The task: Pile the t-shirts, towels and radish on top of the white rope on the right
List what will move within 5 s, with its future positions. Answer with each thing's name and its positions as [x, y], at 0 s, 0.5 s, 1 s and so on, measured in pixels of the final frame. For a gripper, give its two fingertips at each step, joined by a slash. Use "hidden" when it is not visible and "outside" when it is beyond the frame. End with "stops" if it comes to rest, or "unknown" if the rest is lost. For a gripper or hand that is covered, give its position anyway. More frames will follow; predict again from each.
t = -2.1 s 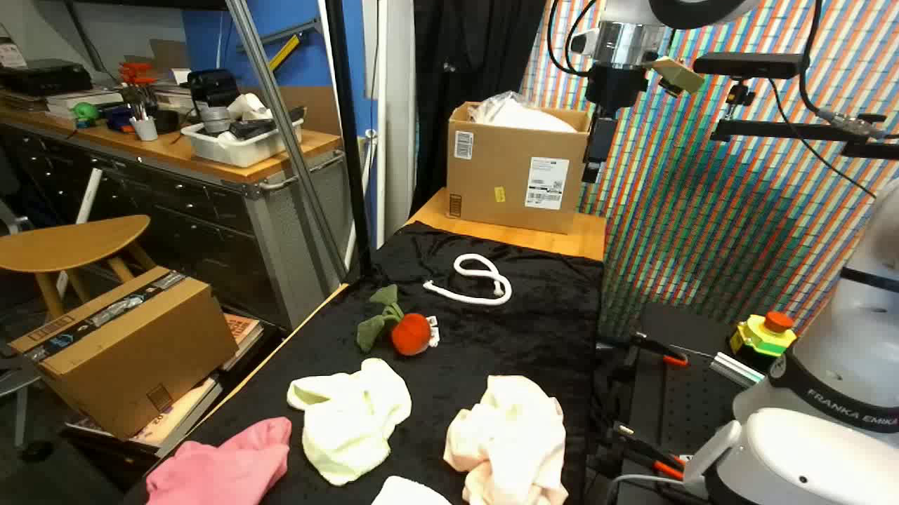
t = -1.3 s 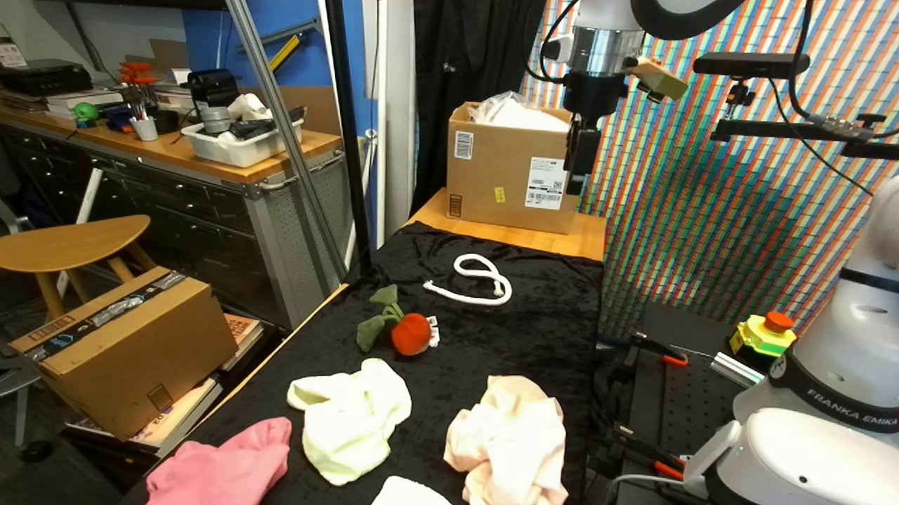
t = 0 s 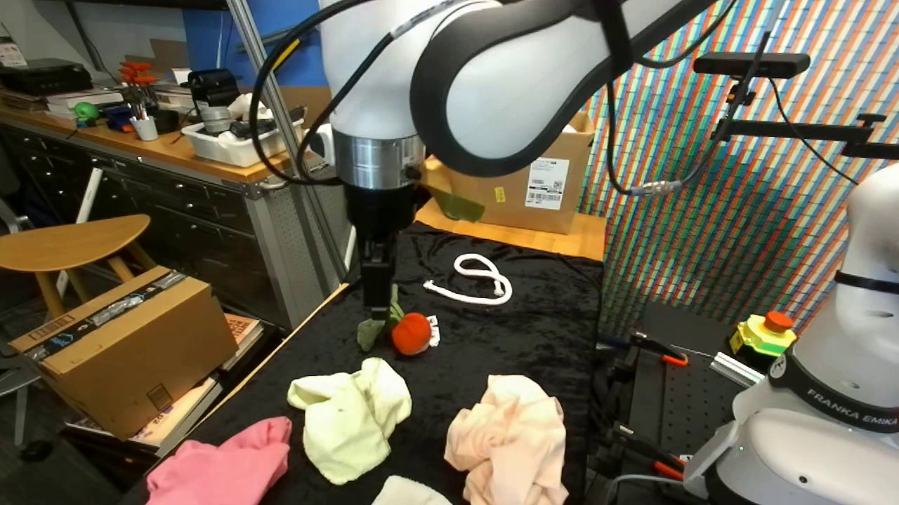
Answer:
gripper: [385, 269]/[381, 315] [325, 335]/[315, 393] [272, 384]/[249, 452] [253, 420]/[207, 489] [261, 438]/[209, 502] [276, 445]/outside [276, 454]/outside [273, 443]/[226, 499] [285, 433]/[248, 488] [278, 435]/[239, 491] [265, 438]/[218, 493]

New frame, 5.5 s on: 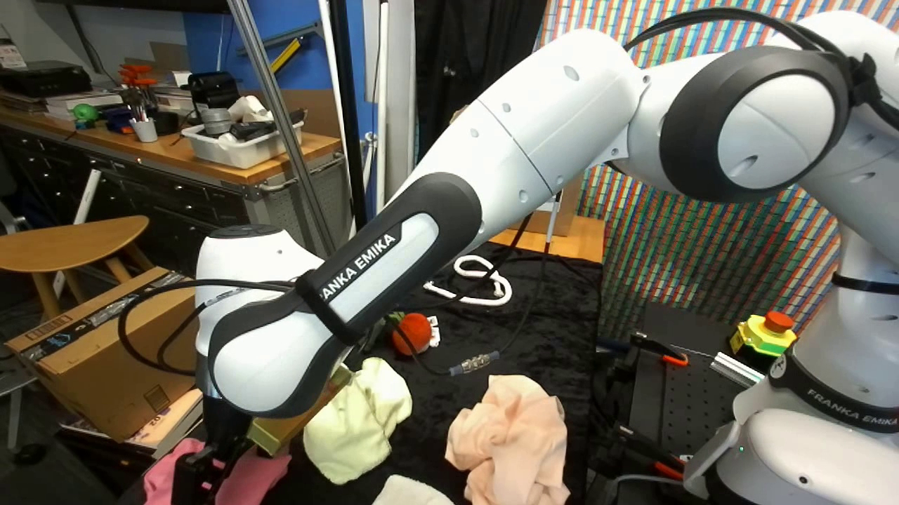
pink t-shirt: [218, 473] [215, 471] [215, 471] [210, 464] [237, 396] [311, 287] [384, 219] [430, 215] [476, 211] [482, 254] [476, 275]
gripper: [263, 460]/outside [247, 475]/outside [243, 481]/[234, 489] [238, 459]/[233, 465] [255, 365]/[251, 370] [326, 239]/[322, 241] [428, 155]/[425, 156] [487, 156]/[484, 158] [498, 173]/[495, 175] [501, 174]/[487, 184] [505, 188]/[481, 210]

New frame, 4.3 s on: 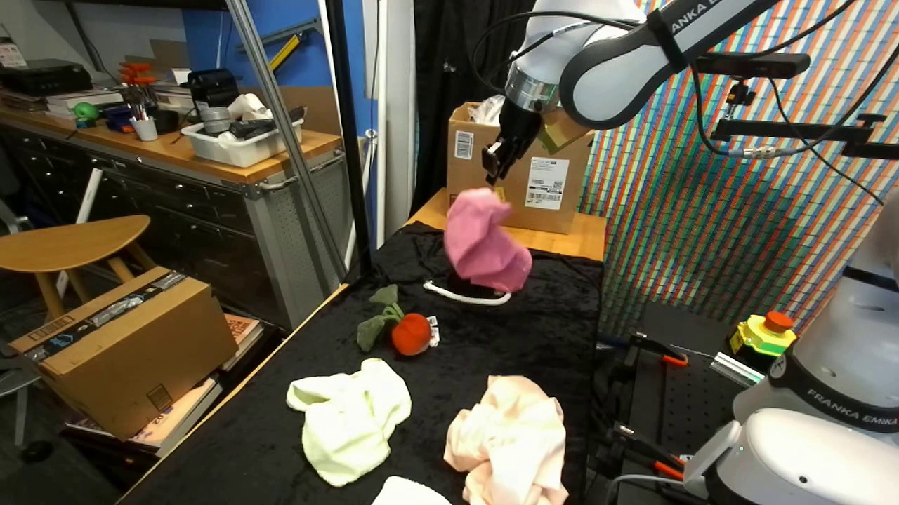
pink t-shirt: [485, 244] [477, 273] stops
light green towel: [350, 418] [350, 418] [350, 418] [350, 418] [350, 418] [350, 418] [350, 418] [350, 419] [350, 420] [350, 422] [357, 386]
gripper: [499, 176]/[490, 181] [507, 179]/[484, 197] [483, 209]/[464, 238] [432, 260]/[417, 296] [388, 323]/[362, 366] [366, 380]/[336, 430] [363, 394]/[331, 442] [371, 400]/[340, 447] [371, 410]/[349, 445] [363, 427]/[358, 435] [355, 400]/[353, 404]

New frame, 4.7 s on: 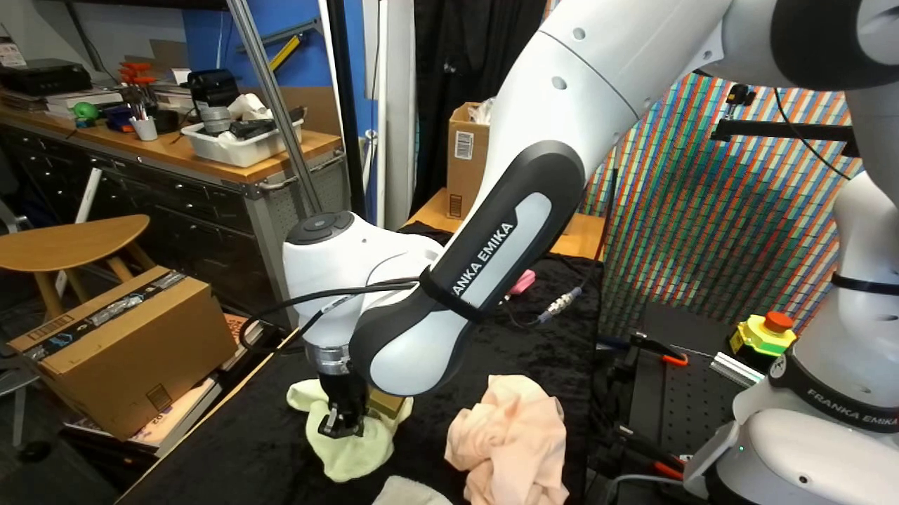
light green towel: [350, 422] [361, 368] [372, 313] [404, 284] [434, 260] [459, 246] [462, 268] [460, 291] [469, 318] stops
plush radish with green leaves: hidden hidden [398, 325] [405, 319] [414, 312] [421, 306] [421, 306] [421, 306] [421, 306] [421, 306] hidden
gripper: [360, 427]/[358, 430] [354, 376]/[352, 379] [385, 282]/[383, 285] [434, 212]/[432, 213] [470, 188]/[467, 189] [487, 205]/[484, 206] [479, 250]/[477, 251] [478, 270]/[465, 279] [486, 277]/[458, 302] [463, 336]/[442, 377] [433, 390]/[419, 447]

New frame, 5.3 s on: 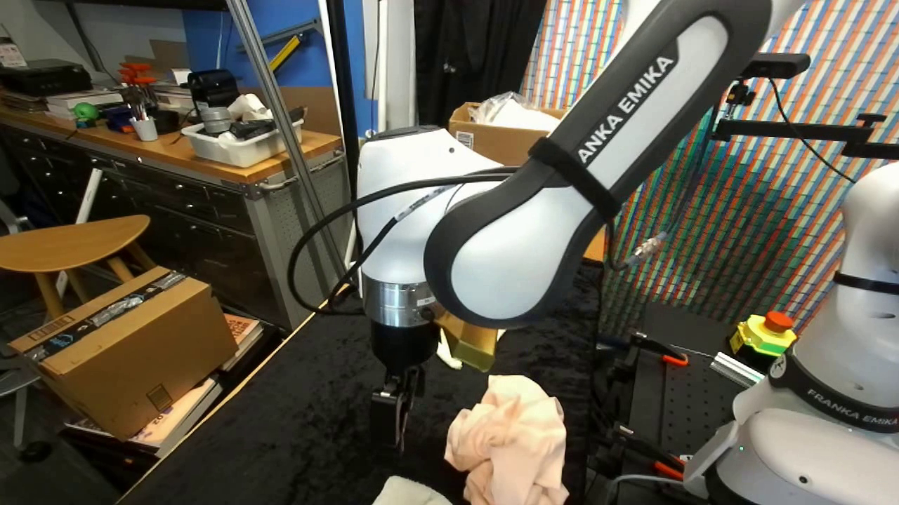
white towel: [409, 494] [409, 494] [409, 494] [409, 494] [409, 494] hidden hidden [416, 491] [397, 424] [399, 309] [419, 295]
gripper: [415, 394]/[395, 447] [418, 433]/[396, 489] [425, 481]/outside outside outside outside outside outside [377, 393]/[375, 399] [395, 260]/[392, 263] [430, 222]/[426, 224]

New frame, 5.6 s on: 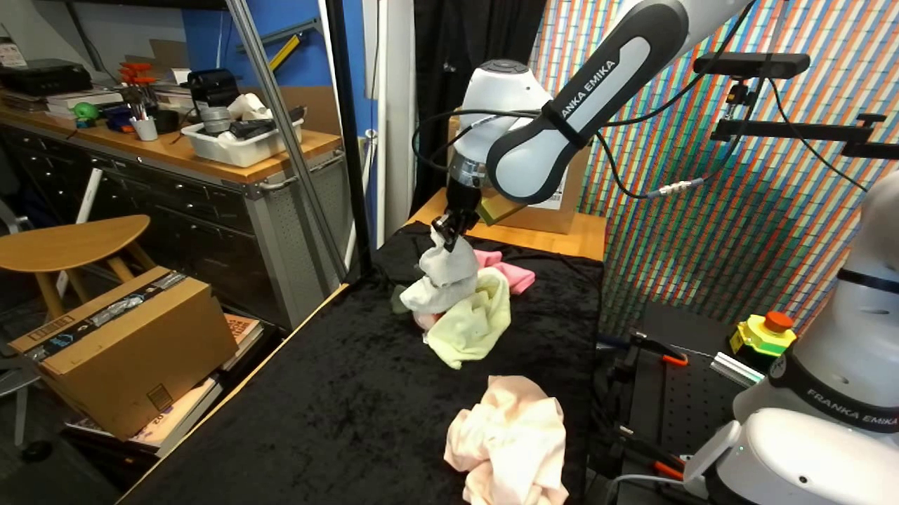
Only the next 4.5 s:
gripper: [452, 246]/[449, 248] [463, 238]/[443, 250] [471, 211]/[444, 230] [483, 248]/[463, 274] [497, 302]/[482, 335] [506, 358]/[493, 398] [517, 386]/[504, 426] [519, 413]/[515, 455] [513, 419]/[513, 462] [509, 420]/[509, 467]

